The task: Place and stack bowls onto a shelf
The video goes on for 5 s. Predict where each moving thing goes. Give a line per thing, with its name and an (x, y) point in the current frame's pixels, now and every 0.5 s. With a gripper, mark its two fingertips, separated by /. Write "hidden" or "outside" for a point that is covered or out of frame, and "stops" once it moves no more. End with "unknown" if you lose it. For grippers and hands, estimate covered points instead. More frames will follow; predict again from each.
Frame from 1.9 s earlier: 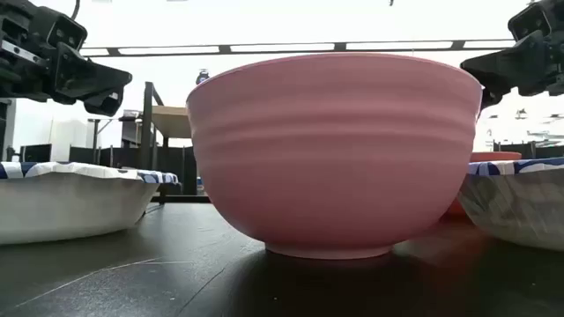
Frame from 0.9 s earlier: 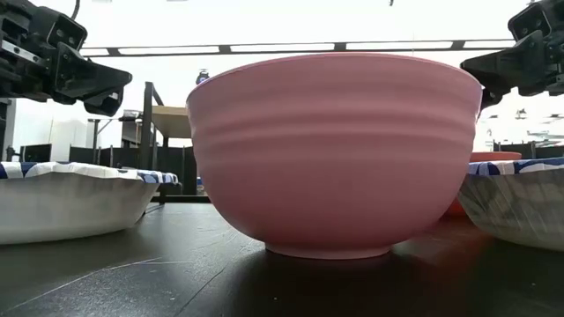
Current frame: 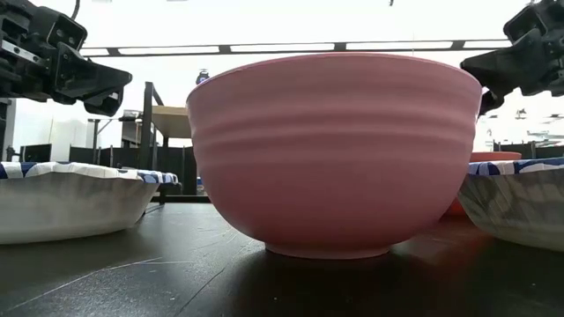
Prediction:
red bowl: (464, 184) (464, 184) (464, 184) (464, 184) (464, 184) (464, 184) (464, 184) (464, 184) (464, 184) (464, 184) (436, 134)
left gripper: (131, 77)/(116, 111) (130, 42)/(116, 95) (106, 0)/(100, 42) (116, 0)/(107, 46) (126, 0)/(113, 49) (132, 0)/(111, 41) (129, 0)/(110, 33) stops
right gripper: (461, 65)/(477, 114) (465, 7)/(472, 81) (425, 48)/(472, 86) (427, 67)/(468, 94) (430, 87)/(463, 103) (407, 88)/(436, 99) (368, 74)/(374, 86) (388, 110)/(404, 116) (410, 150)/(432, 151) (421, 169)/(428, 169) (405, 119)/(412, 119)

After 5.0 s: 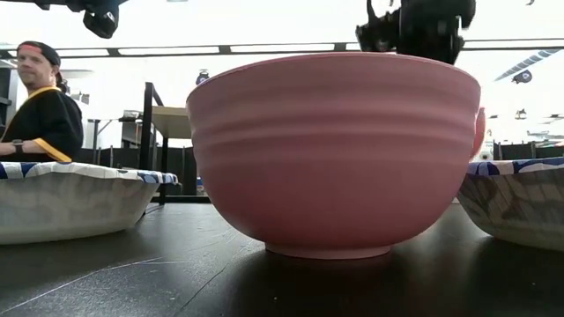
red bowl: (436, 134) (356, 79) (313, 50) hidden hidden hidden hidden hidden hidden hidden hidden
left gripper: (129, 0)/(109, 35) (129, 0)/(109, 35) (129, 0)/(109, 35) (129, 0)/(109, 35) (130, 0)/(110, 36) (134, 0)/(111, 39) (155, 11)/(119, 55) (158, 5)/(119, 60) (125, 1)/(99, 54) (41, 11)/(19, 61) (7, 63)/(0, 95)
right gripper: (405, 119)/(412, 119) (343, 61)/(349, 60) (313, 56)/(319, 55) (317, 92)/(323, 92) (319, 84)/(330, 84) (338, 45)/(345, 42) (343, 18)/(389, 38) (358, 49)/(403, 71) (359, 55)/(404, 79) (361, 56)/(406, 81) (372, 56)/(415, 81)

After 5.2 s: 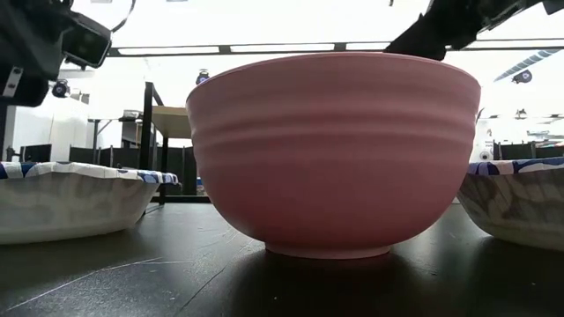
plain white paper bowl: hidden hidden hidden hidden hidden hidden (44, 165) (84, 68) (195, 7) (221, 55) (219, 87)
left gripper: (0, 88)/(0, 110) (30, 67)/(50, 77) (43, 66)/(72, 66) (26, 112)/(56, 106) (0, 171)/(25, 167) (0, 170)/(17, 166) (2, 137)/(16, 129) (53, 21)/(65, 14) (167, 0)/(175, 0) (203, 43)/(208, 40) (213, 79)/(219, 75)
right gripper: (377, 55)/(420, 81) (391, 54)/(435, 86) (408, 60)/(449, 95) (412, 63)/(451, 98) stops

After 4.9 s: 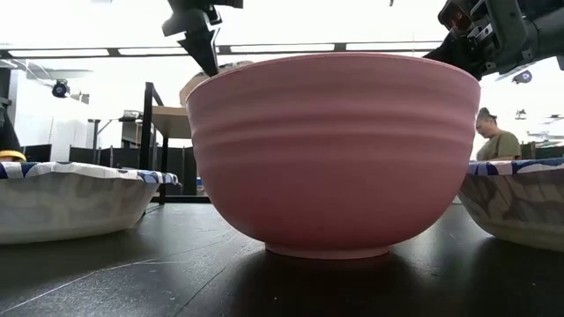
plain white paper bowl: (220, 85) (212, 97) stops
left gripper: (213, 77)/(219, 75) (212, 83)/(219, 77) (207, 52)/(212, 49) (201, 8)/(205, 4) (194, 23)/(198, 19) (187, 39)/(190, 34) stops
right gripper: (413, 64)/(452, 100) (412, 64)/(452, 100) (389, 58)/(431, 92) (364, 78)/(402, 101) (356, 116)/(391, 129) (348, 154)/(381, 157) (348, 167)/(376, 168) (353, 174)/(369, 175) (358, 146)/(367, 146) (360, 95)/(368, 96) (362, 45)/(370, 46)

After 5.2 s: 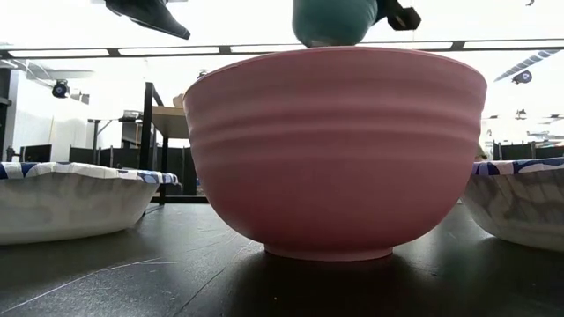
teal bowl: (334, 14) (324, 67) hidden hidden hidden hidden hidden hidden hidden hidden hidden
left gripper: (187, 40)/(189, 35) (186, 41)/(189, 36) (186, 41)/(189, 37) (186, 42)/(189, 37) (184, 44)/(187, 39) (181, 49)/(184, 44) (180, 50)/(184, 45) (181, 49)/(184, 45) (181, 57)/(178, 58) (89, 89)/(122, 78) (33, 140)/(71, 128)
right gripper: (363, 25)/(370, 26) (342, 67)/(349, 69) (339, 83)/(349, 85) (336, 82)/(349, 84) (318, 79)/(331, 84) (300, 85)/(313, 92) (311, 94)/(322, 99) (305, 86)/(317, 92) (316, 31)/(344, 54) (343, 3)/(376, 42) (349, 5)/(382, 48)

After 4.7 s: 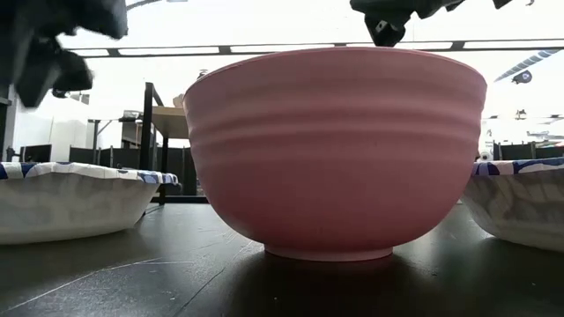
blue-patterned paper bowl: (62, 201) (62, 201) (61, 200) (59, 169) (70, 43) (174, 10) (210, 47) (208, 76) (206, 89) (206, 92) (210, 94)
left gripper: (28, 107)/(86, 86) (36, 162)/(61, 155) (32, 185)/(52, 181) (40, 157)/(47, 155) (62, 26)/(70, 26) (149, 0)/(155, 0) (182, 40)/(186, 37) (194, 65)/(199, 61) (192, 64)/(198, 58) (190, 68)/(195, 58) (190, 81)/(194, 74)
right gripper: (351, 4)/(382, 48) (349, 6)/(382, 48) (345, 15)/(379, 54) (342, 14)/(377, 53) (346, 16)/(379, 54) (349, 19)/(382, 57) (350, 21)/(382, 58) (350, 22)/(382, 59) (350, 22)/(382, 59) (346, 24)/(382, 60) (345, 23)/(382, 60)

